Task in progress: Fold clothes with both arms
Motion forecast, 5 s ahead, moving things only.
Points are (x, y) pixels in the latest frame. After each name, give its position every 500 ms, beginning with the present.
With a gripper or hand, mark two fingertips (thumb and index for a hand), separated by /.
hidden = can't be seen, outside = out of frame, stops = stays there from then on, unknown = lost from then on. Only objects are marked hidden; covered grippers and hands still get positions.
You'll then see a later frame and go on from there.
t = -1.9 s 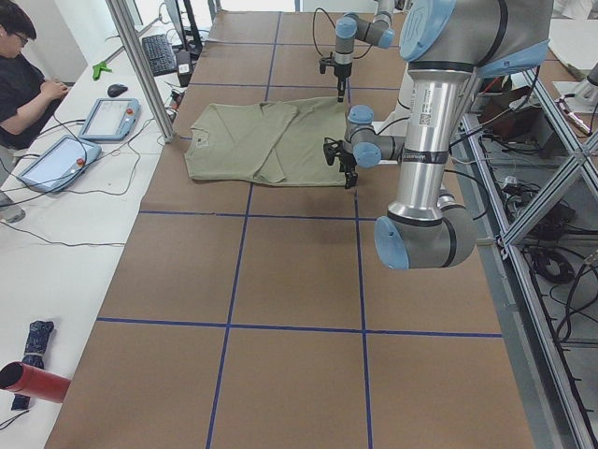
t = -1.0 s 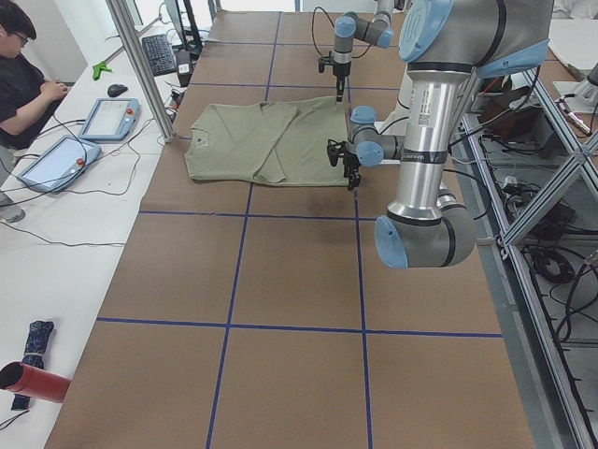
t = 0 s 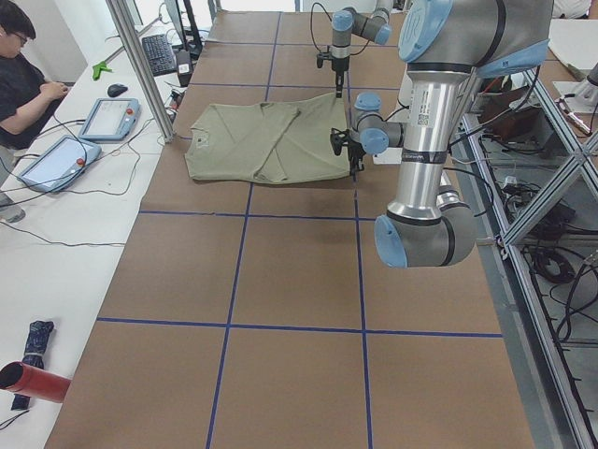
olive green shirt: (268, 141) (281, 140) (293, 139) (294, 139) (283, 141) (274, 143) (270, 144) (267, 144) stops
hand on the left: (62, 85)/(68, 91) (61, 85)/(68, 91) (61, 85)/(67, 91) (57, 77)/(63, 83) (50, 62)/(56, 68) (43, 49)/(50, 54) outside outside outside outside outside
hand on the right: (58, 81)/(64, 86) (58, 81)/(64, 86) (57, 81)/(64, 86) (54, 78)/(58, 85) (47, 71)/(48, 82) (41, 65)/(39, 80) outside outside outside outside outside
robot's left gripper: (352, 175)/(352, 174) (366, 159)/(366, 158) (383, 146)/(383, 145) (352, 143)/(352, 142) (314, 143)/(314, 142) (286, 145)/(285, 144) (267, 155)/(267, 154) (250, 167)/(250, 166) (244, 170)/(244, 169) (240, 174)/(240, 173) (238, 172)/(237, 171)
robot's right gripper: (339, 99)/(339, 99) (349, 82)/(349, 82) (361, 73)/(361, 73) (339, 73)/(339, 72) (308, 71)/(308, 71) (285, 74)/(285, 74) (262, 83)/(262, 83) (253, 89)/(253, 89) (247, 91)/(247, 91) stops

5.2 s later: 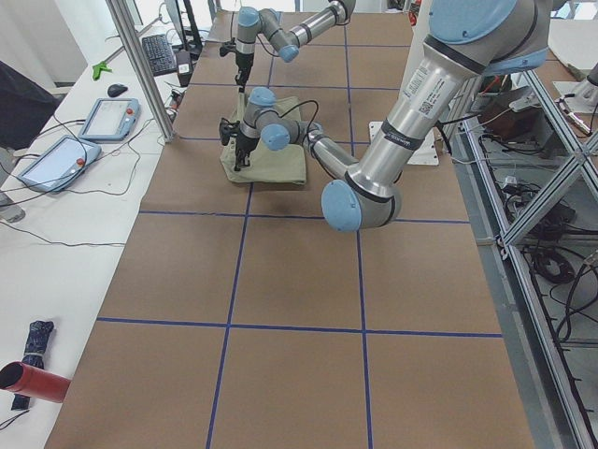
olive green shirt: (264, 144) (264, 145) (264, 146) (264, 146) (264, 146) (266, 145) (269, 141) (281, 134) (304, 122) (321, 112) (321, 113)
robot's left gripper: (237, 171)/(237, 170) (236, 174)/(235, 167) (237, 168)/(234, 151) (241, 163)/(238, 145) (242, 161)/(239, 144) (242, 161)/(239, 143) (243, 160)/(241, 142) (244, 159)/(241, 141) (247, 160)/(244, 142) (252, 159)/(249, 142) (286, 154)/(283, 136)
robot's right gripper: (243, 94)/(243, 93) (242, 95)/(245, 91) (258, 94)/(263, 86) (286, 102)/(289, 93) (294, 108)/(296, 98) (296, 107)/(297, 104) (301, 102)/(301, 102) (328, 93)/(328, 93) (367, 91)/(367, 91) (380, 90)/(379, 87) (361, 85)/(363, 76)

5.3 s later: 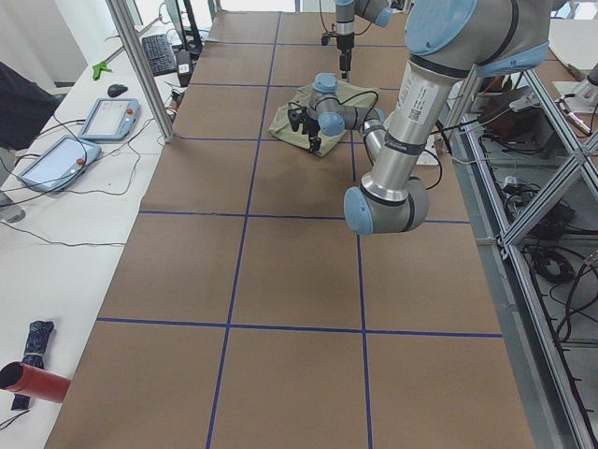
olive green shirt: (321, 114) (321, 114) (321, 114) (321, 114) (318, 116) (308, 121) (295, 126) (283, 132) (277, 134) stops
robot's left gripper: (311, 153)/(305, 136) (326, 155)/(319, 140) (327, 157)/(320, 145) (325, 157)/(322, 149) (317, 152)/(316, 151) (286, 155)/(286, 154) (255, 154)/(254, 152) (229, 148)/(229, 147) (218, 145)/(218, 144) (210, 151)/(211, 135) (228, 166)/(230, 147)
robot's right gripper: (344, 81)/(348, 74) (334, 79)/(338, 73) (332, 79)/(336, 73) (331, 79)/(335, 73) (329, 78)/(334, 72) (325, 75)/(331, 70) (323, 74)/(329, 69) (322, 76)/(327, 71) (321, 76)/(326, 71) (318, 80)/(323, 75) (313, 94)/(318, 88)

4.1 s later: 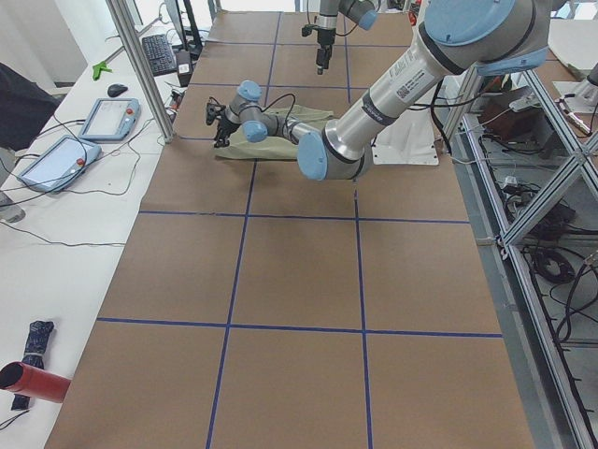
robot's left gripper: (217, 146)/(217, 143) (212, 154)/(214, 137) (232, 165)/(234, 146) (261, 149)/(263, 130) (269, 147)/(271, 127) stops
robot's right gripper: (321, 77)/(326, 72) (316, 82)/(322, 77) (313, 99)/(317, 91) (313, 118)/(314, 106) (317, 123)/(318, 110) (319, 123)/(318, 109) (319, 122)/(317, 108) (317, 116)/(315, 102) (318, 105)/(316, 91) (314, 110)/(311, 96) (320, 115)/(317, 102)

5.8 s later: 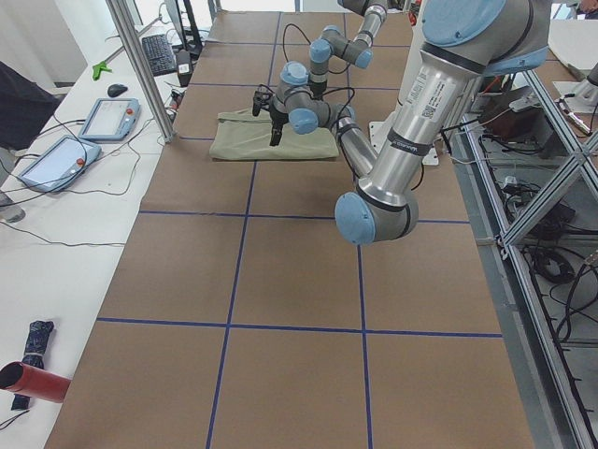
robot's right gripper: (319, 115)/(316, 101) (319, 107)/(316, 93) (311, 102)/(309, 89) (296, 111)/(294, 97) (289, 114)/(286, 99) (285, 117)/(282, 103) (281, 116)/(278, 102) (279, 109)/(276, 96) (275, 106)/(272, 92) (265, 111)/(262, 98) (264, 120)/(260, 107)

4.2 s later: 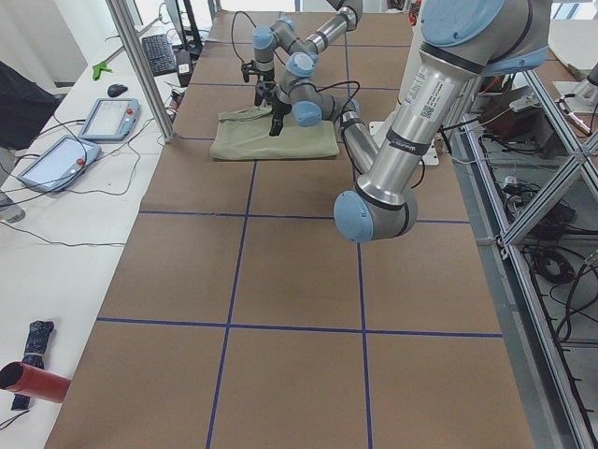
robot's right gripper: (270, 106)/(267, 93) (262, 117)/(259, 104) (266, 121)/(262, 108) (267, 120)/(262, 107) (266, 118)/(262, 105) (262, 112)/(258, 99) (261, 109)/(258, 96) (254, 109)/(251, 96) (247, 114)/(244, 101) (242, 118)/(239, 105) (238, 114)/(236, 101)

